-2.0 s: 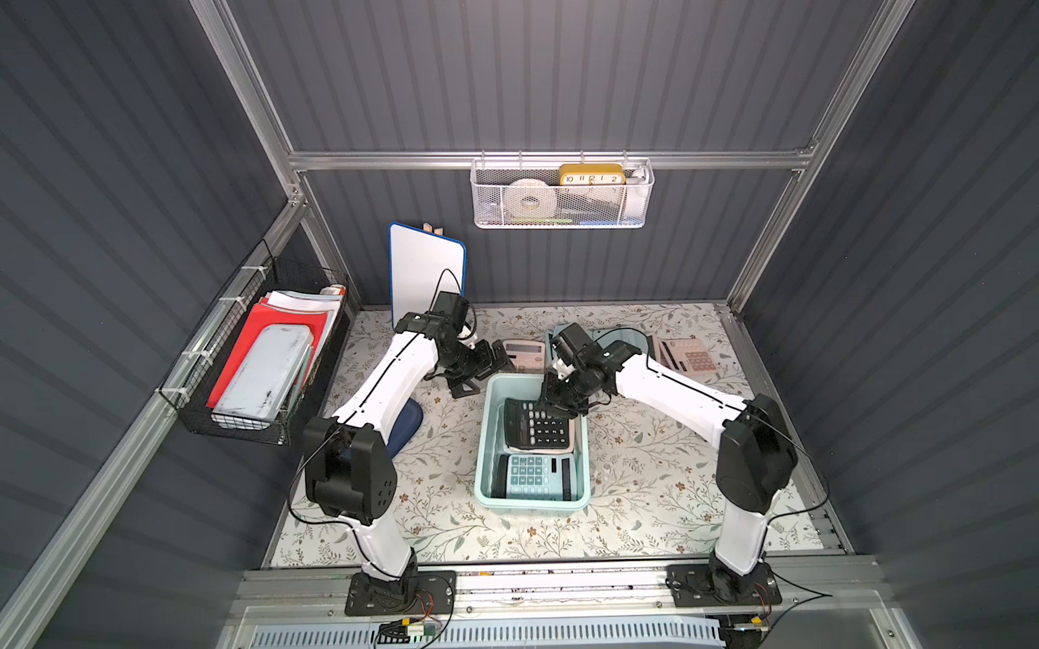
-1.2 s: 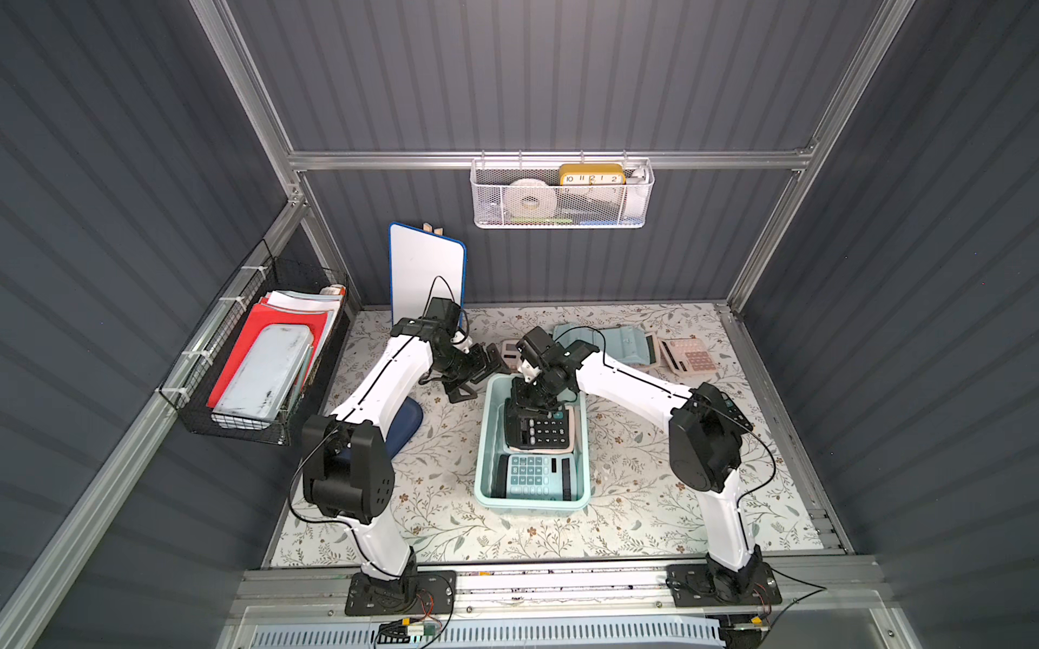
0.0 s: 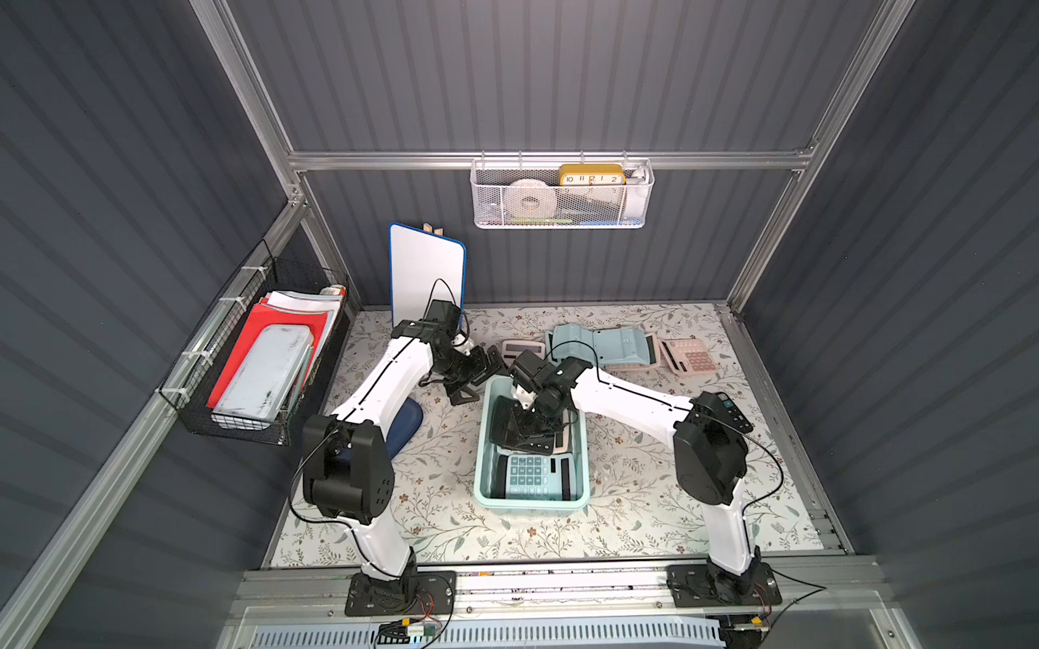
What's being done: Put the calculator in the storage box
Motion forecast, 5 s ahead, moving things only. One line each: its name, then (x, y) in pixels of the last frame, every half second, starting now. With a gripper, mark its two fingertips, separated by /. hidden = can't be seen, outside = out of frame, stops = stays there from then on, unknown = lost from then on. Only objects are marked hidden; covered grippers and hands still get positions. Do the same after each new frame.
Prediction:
pink calculator: (523, 355) (523, 355) (523, 355) (523, 355) (523, 355) (526, 355) (534, 356) (537, 357) stops
robot's left gripper: (477, 395)/(508, 374) (474, 364)/(506, 345) (479, 337)/(511, 320) (488, 347)/(518, 331) (494, 364)/(526, 353) (503, 378)/(534, 365) (531, 388)/(562, 376) (498, 339)/(532, 330) (496, 352)/(526, 344) (512, 354)/(528, 349) (517, 362)/(536, 357)
robot's right gripper: (512, 439)/(521, 437) (535, 384)/(550, 384) (575, 351)/(594, 363) (591, 337)/(605, 354) (588, 344)/(601, 361) (583, 348)/(596, 365) (577, 352)/(590, 369) (566, 353)/(579, 369) (563, 358)/(576, 373) (563, 360)/(577, 375) (570, 367)/(583, 383)

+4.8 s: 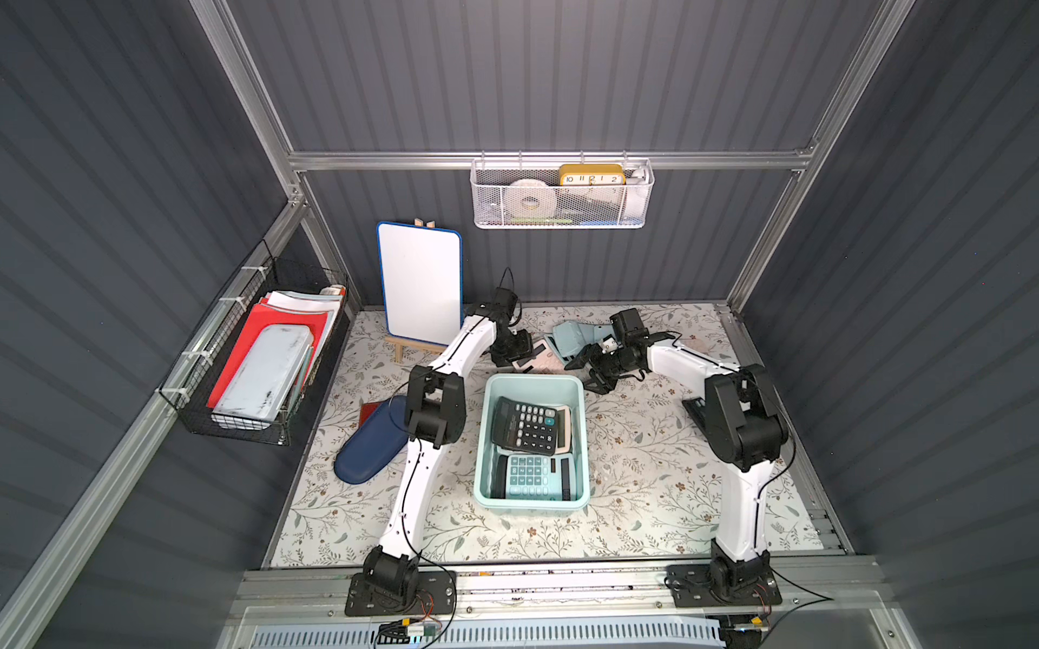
pink calculator: (542, 357) (549, 357) (547, 359) (541, 350) (549, 315) (555, 310) (553, 333) (548, 384) (543, 435) (541, 452) (539, 464)
robot's left gripper: (513, 360)/(532, 355) (525, 360)/(535, 358) (529, 352)/(534, 351) (519, 330)/(523, 329) (523, 302)/(527, 301) (529, 302)/(533, 300) (518, 310)/(542, 296) (484, 318)/(519, 298) (465, 335)/(500, 314) (459, 350)/(495, 328) (460, 355)/(496, 333)
robot's right gripper: (566, 366)/(580, 382) (577, 366)/(591, 381) (579, 367)/(593, 383) (584, 354)/(599, 372) (583, 330)/(593, 351) (577, 309)/(577, 327) (577, 315)/(576, 319) (578, 355)/(579, 358) (561, 416)/(564, 419) (537, 444)/(541, 446) (532, 449)/(541, 453)

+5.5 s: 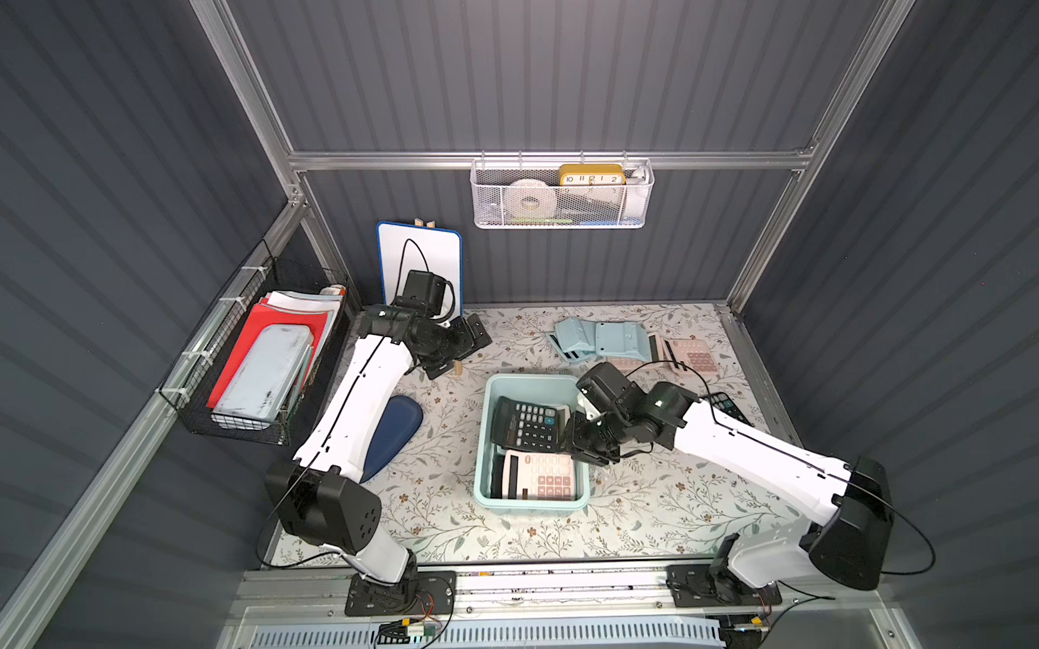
robot's left gripper: (453, 360)/(489, 338) (451, 370)/(487, 348) (454, 379)/(489, 357) (455, 381)/(490, 359) (468, 359)/(501, 337) (495, 342)/(525, 323) (501, 348)/(530, 329) (502, 349)/(531, 331) (501, 356)/(531, 337) stops
robot's right gripper: (553, 446)/(567, 452) (533, 464)/(545, 464) (508, 471)/(519, 470) (518, 460)/(530, 458) (571, 372)/(588, 379) (618, 345)/(632, 364) (658, 360)/(670, 384) (680, 396)/(687, 435) (701, 423)/(695, 455) (704, 421)/(699, 439) (704, 425)/(703, 430)

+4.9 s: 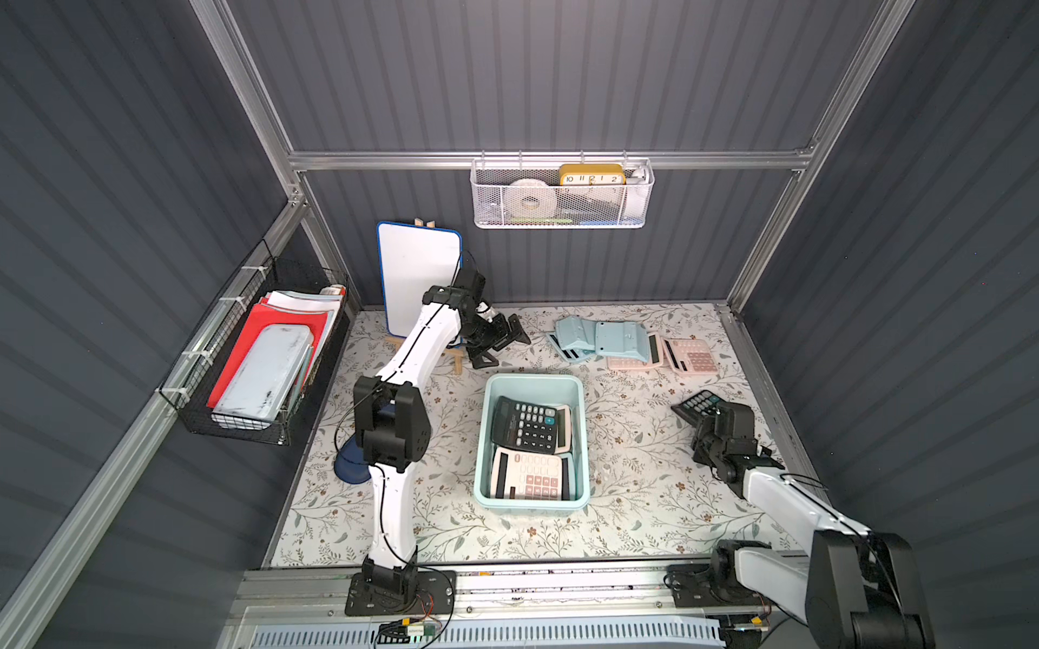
black calculator: (706, 414) (690, 412) (660, 370) (605, 354) (555, 364) (547, 363) (544, 352) (542, 343) (537, 354) (537, 388) (537, 408)
robot's left gripper: (497, 361)/(528, 342) (498, 358)/(529, 340) (508, 346)/(537, 327) (519, 334)/(545, 315) (529, 354)/(548, 335) (538, 355)/(542, 350) (538, 342)/(541, 339) (532, 333)/(535, 330) (516, 340)/(541, 317) (483, 340)/(513, 318) (481, 341)/(512, 319)
robot's right gripper: (703, 423)/(701, 431) (696, 429)/(696, 433) (681, 392)/(681, 395) (627, 375)/(627, 378) (583, 376)/(584, 378) (575, 376)/(575, 379) (570, 361)/(571, 372) (562, 358)/(564, 365) (564, 364)/(565, 366) (564, 386)/(565, 387) (555, 403)/(557, 404)

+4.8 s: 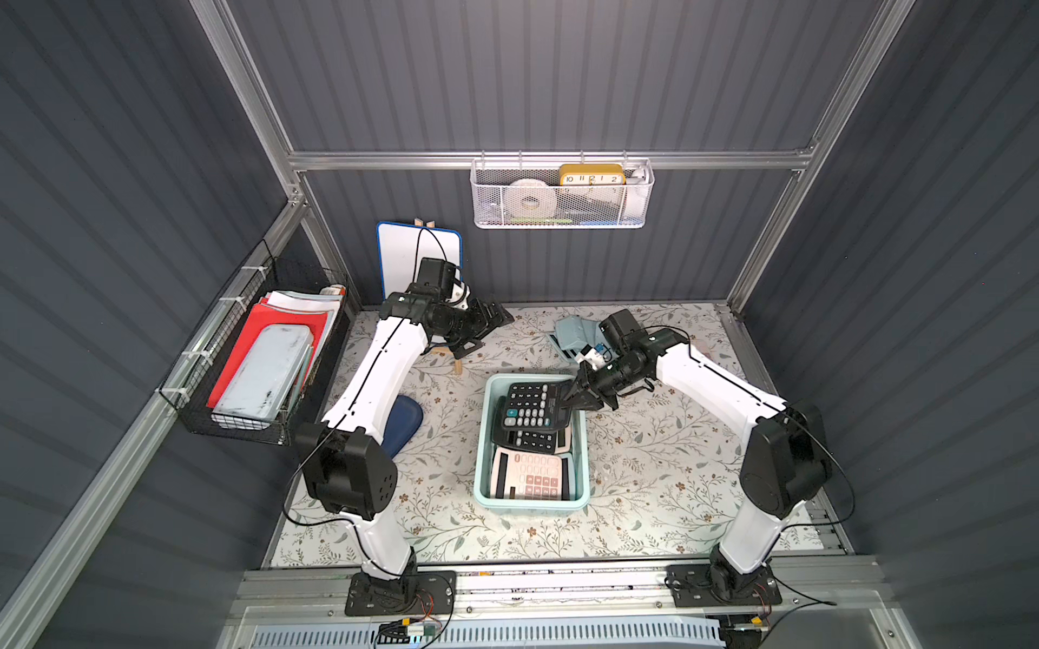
light blue calculator: (620, 341) hidden hidden hidden (620, 341) (620, 341) (618, 338) (615, 334) (613, 332) (609, 325) (589, 318)
robot's left gripper: (481, 341)/(512, 319) (481, 341)/(512, 319) (481, 341)/(512, 319) (480, 356)/(512, 335) (492, 341)/(522, 320) (495, 344)/(524, 322) (493, 346)/(522, 324) (493, 345)/(522, 323) (493, 345)/(522, 323) (493, 343)/(522, 321) (506, 332)/(526, 302)
robot's right gripper: (560, 403)/(562, 404) (556, 406)/(559, 407) (558, 390)/(568, 394) (570, 373)/(587, 382) (614, 348)/(626, 373) (625, 334)/(626, 360) (627, 331)/(624, 356) (628, 329)/(625, 340) (629, 328)/(627, 338) (626, 318)/(627, 328) (603, 315)/(604, 325)

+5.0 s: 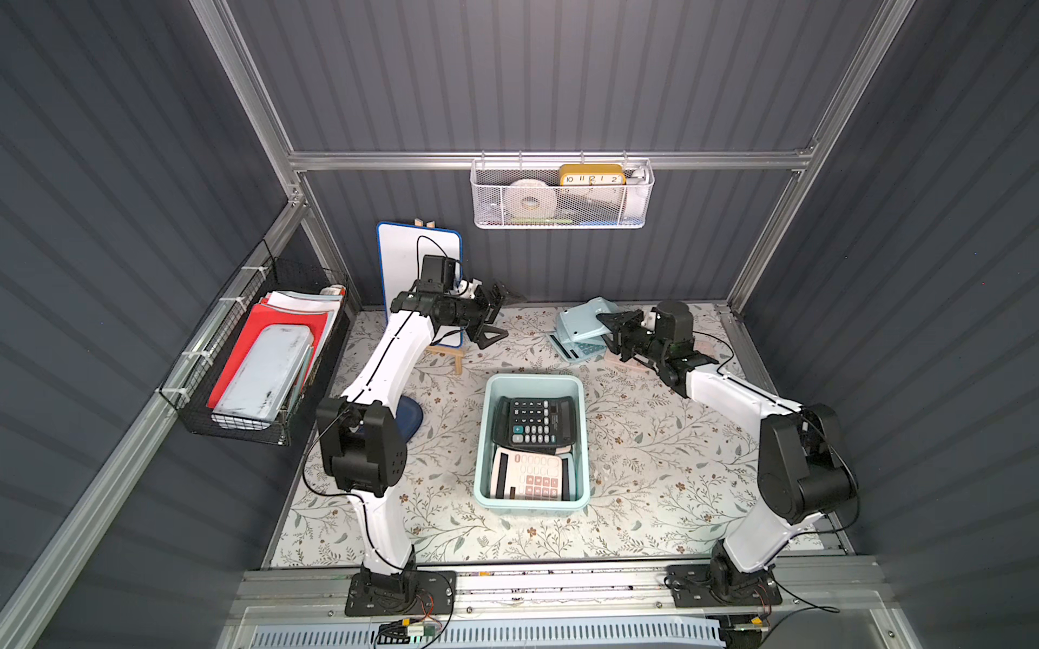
light blue calculator: (588, 318) (567, 313) (547, 307) (535, 304) (522, 307) (504, 315) (506, 313) (526, 305) (553, 311) (569, 315) (570, 315)
robot's left gripper: (507, 332)/(526, 302) (516, 329)/(523, 301) (518, 321)/(522, 303) (519, 316)/(521, 308) (517, 306)/(519, 302) (494, 317)/(497, 316) (501, 318)/(506, 318) (517, 322)/(522, 324) (539, 329)/(543, 332) (542, 337)/(546, 341) (528, 314)/(568, 339)
robot's right gripper: (601, 315)/(601, 325) (575, 310)/(574, 320) (558, 307)/(556, 317) (548, 305)/(545, 315) (547, 301)/(542, 323) (582, 302)/(583, 338) (577, 301)/(589, 337) (558, 293)/(571, 331) (550, 296)/(563, 335) (552, 321)/(557, 333) (560, 326)/(563, 334)

